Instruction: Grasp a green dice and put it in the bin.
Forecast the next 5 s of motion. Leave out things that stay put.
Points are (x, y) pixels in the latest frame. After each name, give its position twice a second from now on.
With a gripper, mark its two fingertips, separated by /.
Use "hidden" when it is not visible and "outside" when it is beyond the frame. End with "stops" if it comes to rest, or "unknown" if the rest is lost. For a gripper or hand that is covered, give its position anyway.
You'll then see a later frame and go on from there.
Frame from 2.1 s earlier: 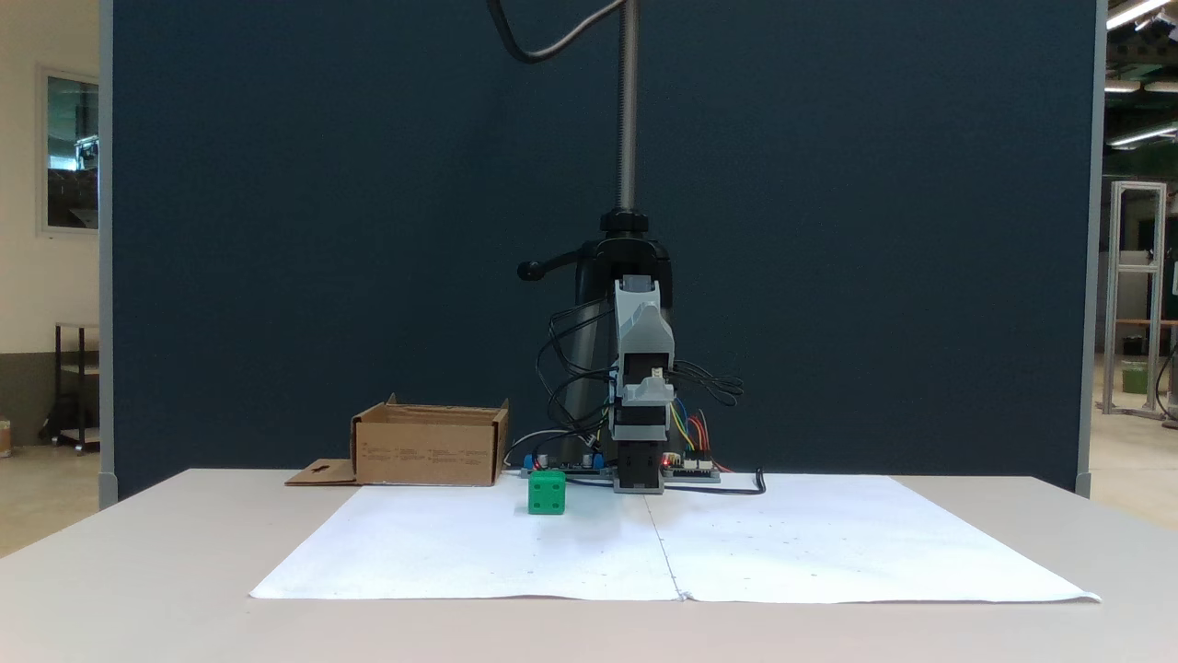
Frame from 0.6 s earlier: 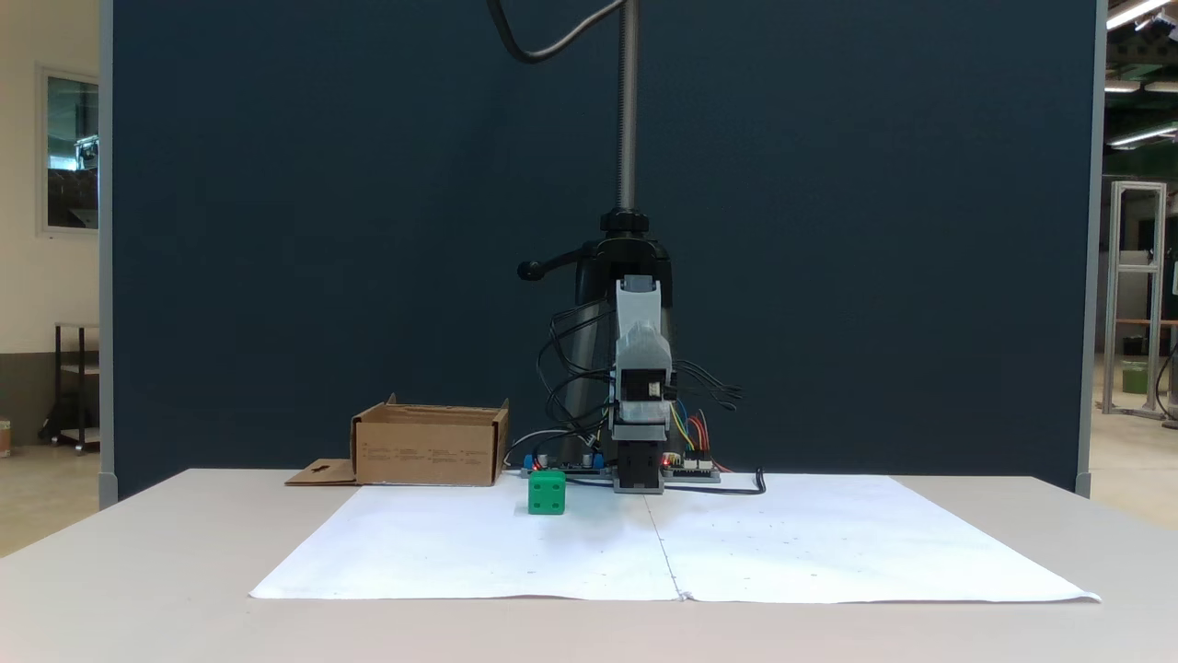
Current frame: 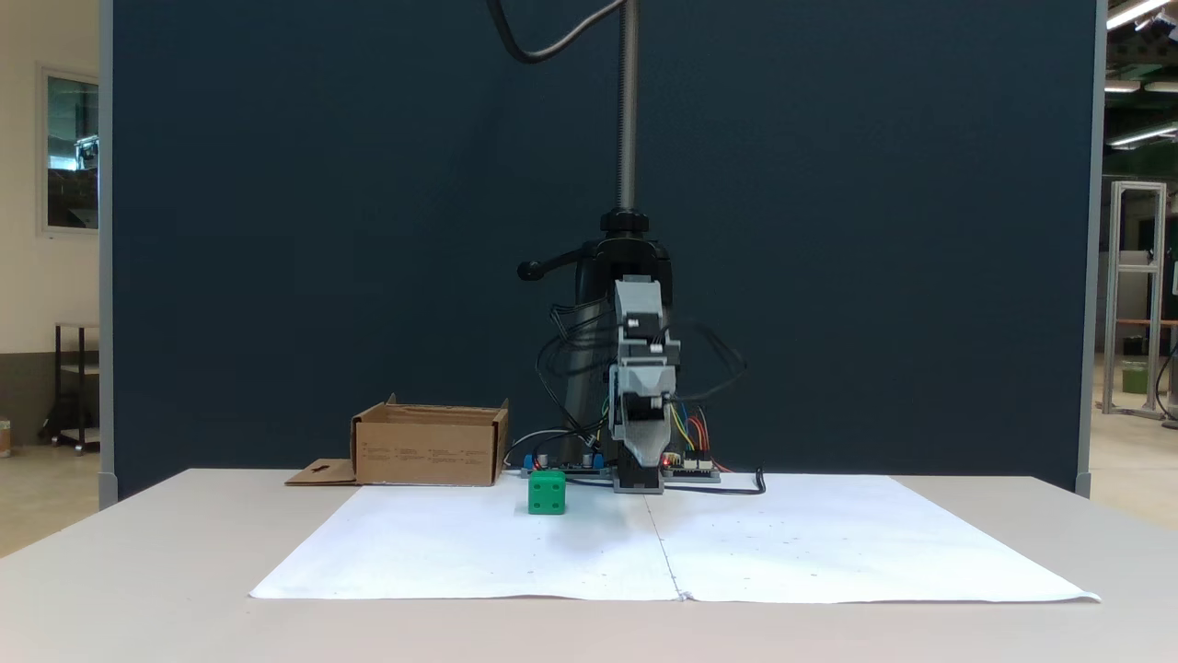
robot gripper: (646, 464)/(644, 460) (629, 435)/(631, 443) (604, 402)/(612, 428) (581, 415)/(593, 432) (576, 429)/(585, 440) (570, 443)/(578, 448) (576, 455)/(582, 457) (566, 474)/(572, 473) (553, 483)/(561, 484) stops

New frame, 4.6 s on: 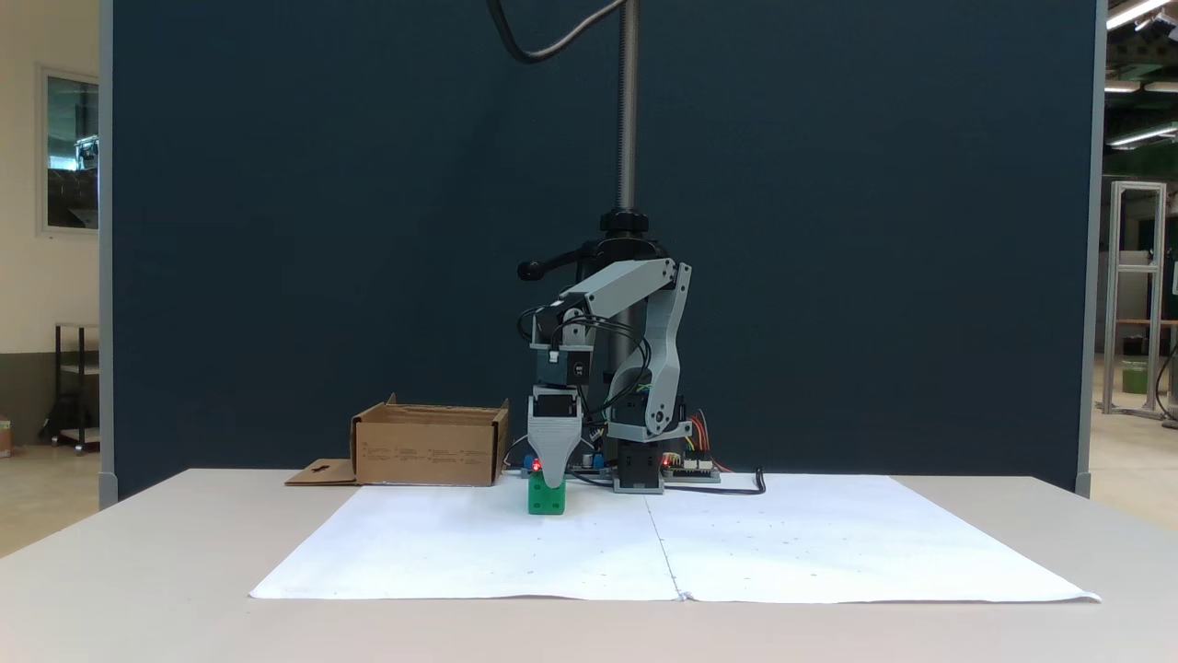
green dice: (547, 492) (547, 492) (547, 492) (547, 492) (546, 492) (519, 463) (458, 383) (425, 348) hidden hidden hidden
robot gripper: (552, 486)/(560, 488) (549, 493)/(558, 493) (546, 500)/(555, 498) (541, 507)/(552, 503) (541, 512)/(550, 505) (507, 477)/(523, 483) (430, 377)/(460, 410) (396, 341)/(431, 373) (388, 337)/(429, 372) (384, 335)/(431, 377) (379, 333)/(433, 381)

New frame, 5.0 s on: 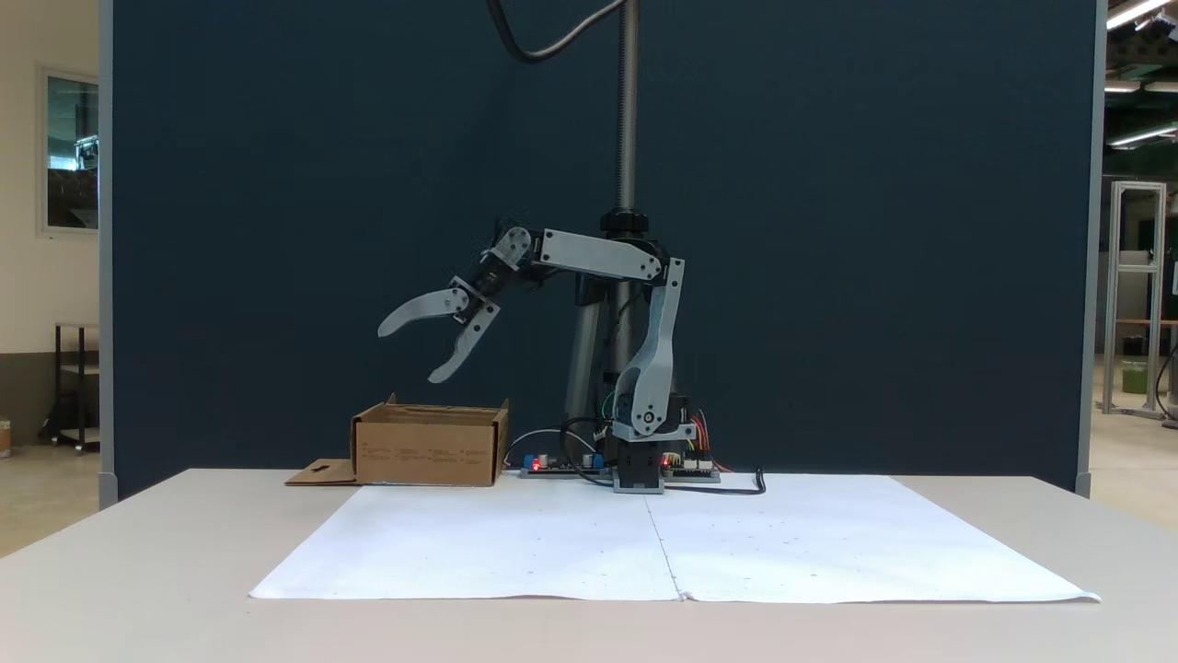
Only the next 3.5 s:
robot gripper: (379, 333)/(433, 381) (536, 313)/(566, 377) (595, 371)/(611, 417) (629, 448)/(634, 470) (650, 446)/(650, 482) (650, 355)/(655, 425) (650, 311)/(657, 372) (652, 285)/(657, 355)

